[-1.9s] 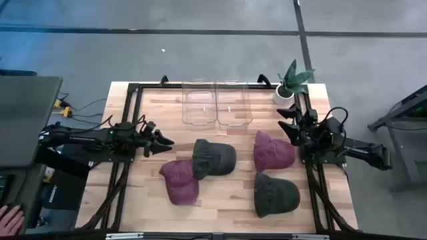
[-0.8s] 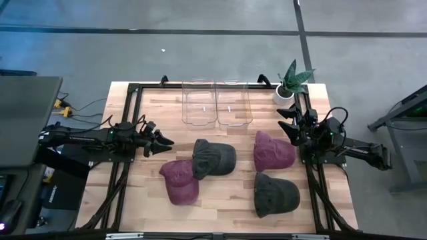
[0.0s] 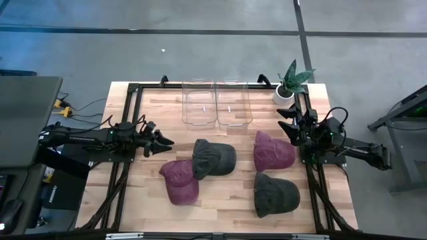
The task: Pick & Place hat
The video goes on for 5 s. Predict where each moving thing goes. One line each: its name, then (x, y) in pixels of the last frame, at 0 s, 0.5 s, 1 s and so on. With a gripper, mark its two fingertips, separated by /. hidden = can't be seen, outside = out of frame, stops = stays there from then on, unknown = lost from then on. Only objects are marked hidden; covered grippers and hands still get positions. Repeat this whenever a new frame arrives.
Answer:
robot's left gripper: (174, 145)/(172, 150) (174, 145)/(172, 150) (174, 143)/(173, 148) (174, 145)/(172, 149) (173, 148)/(171, 151) (173, 147)/(172, 150) (173, 148)/(171, 151) (174, 140)/(175, 140) (177, 144)/(182, 143) (193, 152)/(199, 150) (200, 156)/(206, 154)

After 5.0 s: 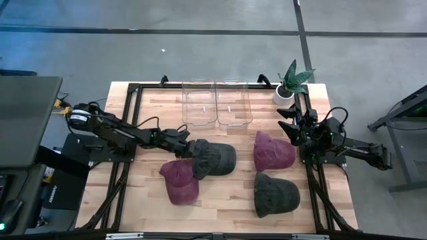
dark gray baseball cap: (213, 159) (214, 159) (215, 159) (216, 160) (216, 159) (216, 155) (216, 151) (208, 144) (199, 138) (190, 134) (182, 126)
robot's left gripper: (200, 156)/(206, 154) (203, 156)/(208, 154) (209, 157)/(213, 156) (209, 158)/(211, 158) (210, 159)/(210, 159) (211, 159)/(211, 159) (214, 147)/(214, 147) (208, 137)/(208, 137) (200, 133)/(200, 133) (193, 132)/(193, 132) (186, 123)/(186, 123)

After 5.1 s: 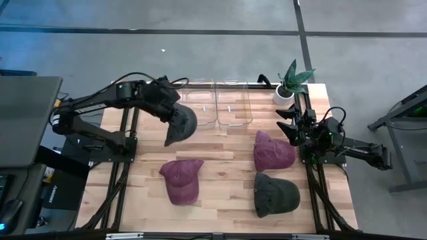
dark gray baseball cap: (181, 124) (181, 114) (186, 100) (195, 93) (200, 97) (199, 104) (198, 110) stops
robot's left gripper: (185, 121)/(185, 121) (185, 110)/(185, 110) (185, 97)/(185, 97) (193, 91)/(193, 91) (193, 93)/(193, 93) (198, 110)/(198, 110) (199, 115)/(199, 116) (200, 113)/(201, 119) (199, 105)/(202, 118) (201, 101)/(206, 115) (204, 110)/(213, 122)

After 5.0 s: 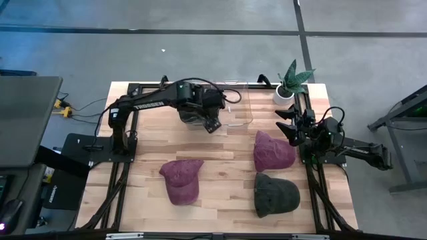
robot's left gripper: (204, 110)/(213, 122) (198, 115)/(207, 126) (187, 120)/(194, 128) (183, 124)/(185, 133) (186, 130)/(184, 140) stops
robot's right gripper: (277, 122)/(276, 111) (276, 123)/(275, 112) (274, 124)/(273, 113) (272, 124)/(272, 114) (271, 125)/(271, 114) (271, 125)/(271, 114) (271, 125)/(271, 114) (271, 125)/(271, 114) (272, 124)/(270, 116) (272, 125)/(270, 116) (274, 131)/(271, 120)

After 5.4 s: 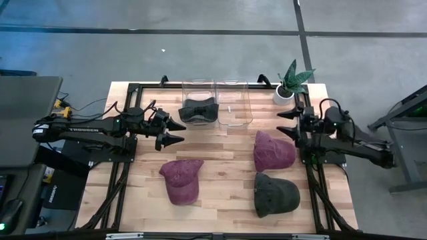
dark gray baseball cap: (276, 195) (276, 195) (276, 195) (276, 195) (276, 195) (275, 195) (272, 196) (270, 196) (259, 197) (248, 192) (246, 191)
robot's right gripper: (277, 127)/(277, 115) (276, 135)/(275, 122) (275, 146)/(272, 133) (279, 153)/(281, 142) (286, 172)/(296, 167) (297, 187)/(310, 183) (295, 197)/(308, 193) (289, 200)/(302, 197) (273, 197)/(285, 194) (262, 188)/(273, 185) (258, 188)/(268, 184)

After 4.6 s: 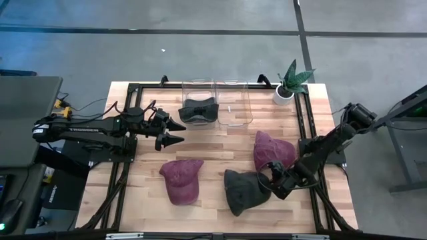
dark gray baseball cap: (246, 191) (246, 191) (240, 193) (234, 196) (228, 196) (223, 191) (220, 188) (219, 179) (216, 164) (214, 148) (212, 137)
robot's right gripper: (260, 187)/(270, 183) (256, 190)/(266, 187) (250, 191)/(258, 188) (250, 191)/(252, 190) (244, 190)/(244, 190) (240, 187)/(240, 187) (239, 188)/(239, 188) (238, 187)/(238, 187) (237, 170)/(237, 170) (237, 153)/(237, 152) (233, 141)/(233, 141)

